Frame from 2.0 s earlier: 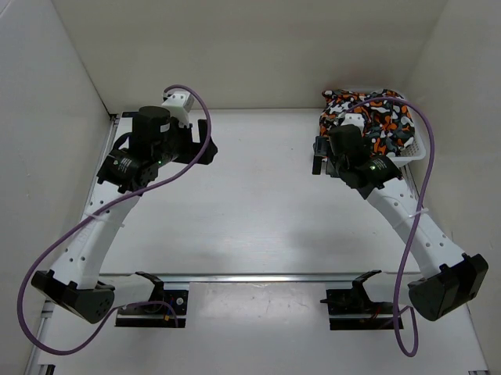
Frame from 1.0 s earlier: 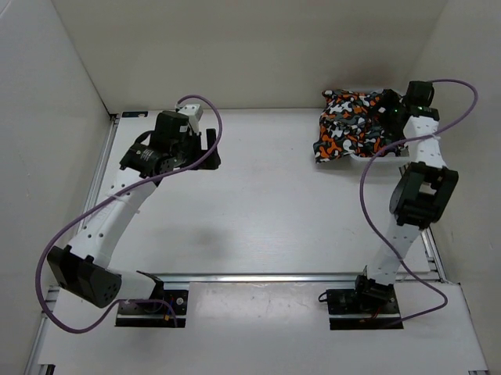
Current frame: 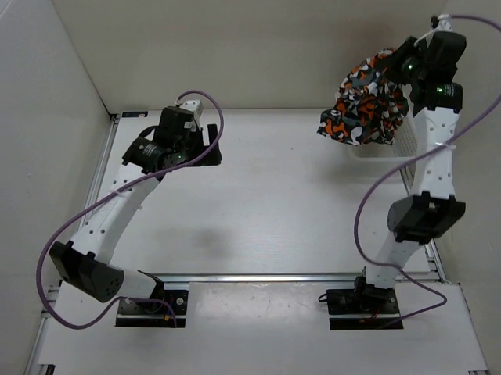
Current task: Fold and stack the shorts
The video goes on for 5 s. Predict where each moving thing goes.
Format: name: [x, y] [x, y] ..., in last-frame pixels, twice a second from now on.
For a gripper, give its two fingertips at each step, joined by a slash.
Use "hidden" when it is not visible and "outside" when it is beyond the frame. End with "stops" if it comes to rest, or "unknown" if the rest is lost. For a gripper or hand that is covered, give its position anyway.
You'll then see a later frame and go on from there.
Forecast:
orange camouflage shorts: [367, 102] [272, 138] [230, 195] [229, 196] [228, 180] [236, 165] [234, 164] [229, 164] [224, 162] stops
robot's left gripper: [194, 158]/[221, 157] [125, 142]/[157, 132] [143, 157]/[171, 148] [168, 184]/[190, 174] [181, 167]/[181, 167] [181, 154]/[181, 154] [171, 186]/[177, 183] [153, 200]/[173, 186] [157, 194]/[175, 180] [160, 182]/[160, 182] [154, 176]/[154, 176]
robot's right gripper: [375, 63]/[375, 63] [279, 72]/[281, 72] [271, 154]/[295, 157] [247, 219]/[271, 215] [244, 222]/[244, 222] [284, 134]/[301, 134] [291, 199]/[302, 205] [266, 186]/[279, 197] [267, 188]/[268, 189] [272, 189]/[283, 196] [273, 195]/[283, 202]

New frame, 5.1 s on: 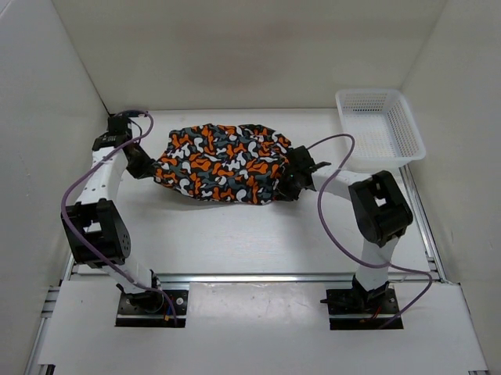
orange camouflage shorts: [225, 163] [227, 149] [252, 171] [257, 184] [257, 184] [257, 183] [258, 182] [260, 166] [262, 171] [262, 183] [259, 164]
robot's left gripper: [154, 174]/[154, 174] [146, 119]/[146, 119] [160, 224]/[175, 211] [175, 240]/[189, 226] [189, 256]/[207, 242] [199, 241]/[199, 241] [199, 228]/[199, 228] [192, 183]/[192, 183] [191, 227]/[191, 227] [191, 223]/[191, 223] [185, 176]/[185, 176]
robot's right gripper: [273, 195]/[277, 197] [291, 122]/[291, 122] [319, 195]/[337, 203] [324, 213]/[335, 220] [319, 218]/[331, 227] [325, 215]/[335, 226] [316, 208]/[322, 217] [327, 179]/[327, 179] [334, 214]/[342, 220] [322, 221]/[333, 232] [331, 176]/[331, 176]

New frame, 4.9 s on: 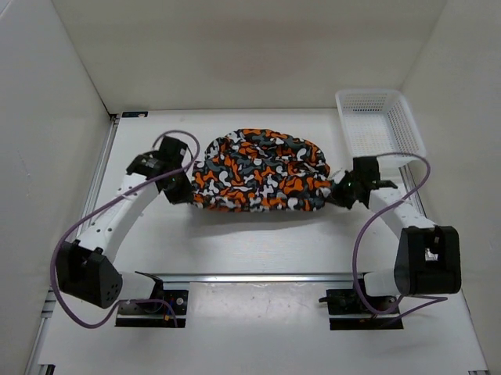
orange camouflage shorts: [261, 172] [254, 139] [247, 180] [247, 196] [245, 190] [245, 184] [253, 196] [264, 213] [270, 224] [271, 226] [265, 220]
robot's left gripper: [190, 200]/[190, 200] [138, 98]/[138, 98] [63, 136]/[63, 136] [117, 85]/[117, 85] [170, 96]/[170, 96] [164, 104]/[164, 104] [172, 141]/[172, 141] [202, 226]/[202, 226] [188, 252]/[212, 245] [209, 223]/[209, 223] [206, 223]/[206, 223]
robot's right gripper: [327, 199]/[327, 199] [351, 115]/[351, 115] [383, 136]/[383, 136] [360, 132]/[360, 132] [313, 139]/[313, 139] [300, 128]/[300, 128] [318, 148]/[318, 148] [341, 181]/[341, 181] [346, 214]/[363, 227] [345, 200]/[346, 200] [329, 228]/[330, 228]

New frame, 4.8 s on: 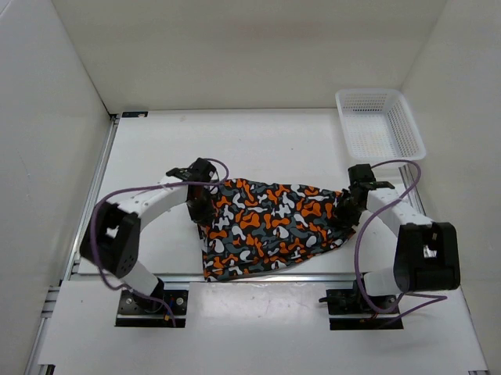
orange camouflage shorts: [271, 227] [253, 209] [245, 200] [244, 198] [243, 197] [244, 196] [254, 195] [245, 200] [258, 196] stops
robot's left gripper: [210, 225]/[210, 225] [208, 199]/[208, 199] [178, 160]/[183, 158] [171, 169]/[173, 168] [170, 200]/[170, 200] [174, 202]/[174, 202] [196, 204]/[196, 204] stops
robot's right gripper: [334, 223]/[334, 224] [313, 220]/[314, 221] [296, 165]/[317, 172] [319, 197]/[337, 209] [309, 203]/[317, 208] [318, 204]/[318, 204] [320, 172]/[320, 172] [250, 173]/[250, 173] [311, 174]/[315, 175] [321, 179]/[343, 186] [324, 190]/[343, 202]

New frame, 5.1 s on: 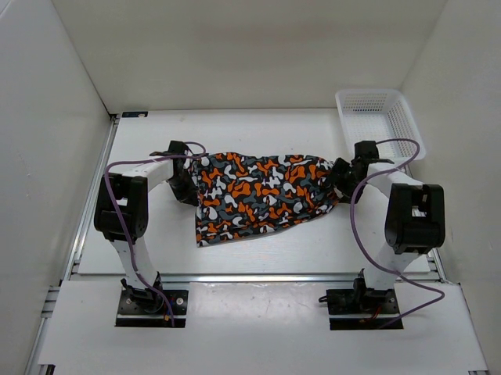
orange camouflage shorts: [259, 195] [257, 195] [240, 195] [226, 203] [222, 205] [225, 201] [225, 201] [220, 201] [211, 199] stops
robot's left gripper: [195, 204]/[195, 204] [194, 204]/[194, 204] [194, 203]/[194, 203] [194, 204]/[194, 204] [193, 203]/[193, 203] [192, 203]/[192, 203] [192, 177]/[194, 175] [210, 189]/[215, 188] [194, 185]/[200, 184] [183, 163]/[183, 163] [196, 188]/[196, 188]
robot's right gripper: [322, 188]/[339, 200] [329, 193]/[329, 193] [283, 166]/[283, 166] [222, 193]/[222, 193] [209, 193]/[210, 193] [215, 199]/[226, 195] [262, 191]/[279, 190] [256, 198]/[261, 198] [254, 205]/[254, 205] [247, 183]/[247, 183] [235, 208]/[235, 208]

